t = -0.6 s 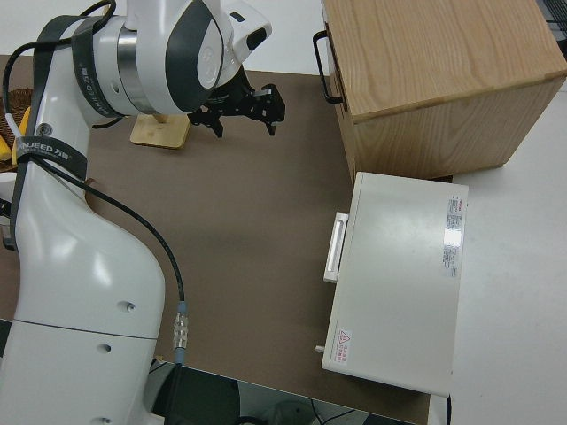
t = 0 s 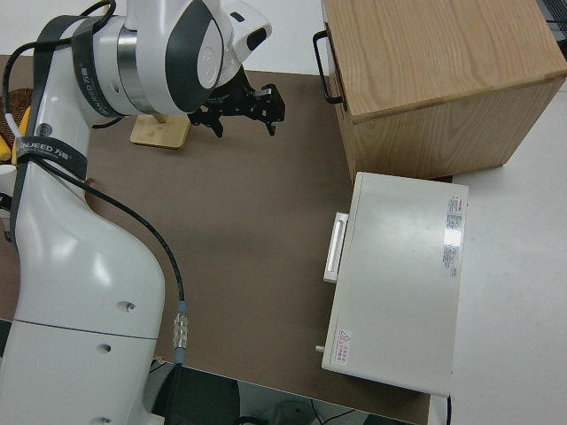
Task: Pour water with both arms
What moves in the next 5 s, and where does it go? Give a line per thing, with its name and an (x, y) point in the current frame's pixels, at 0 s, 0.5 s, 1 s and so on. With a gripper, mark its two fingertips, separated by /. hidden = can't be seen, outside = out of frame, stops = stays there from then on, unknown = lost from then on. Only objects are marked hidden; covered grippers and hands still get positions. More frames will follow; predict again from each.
robot's left gripper: (21, 215)/(3, 210) outside outside outside outside outside outside outside outside outside outside

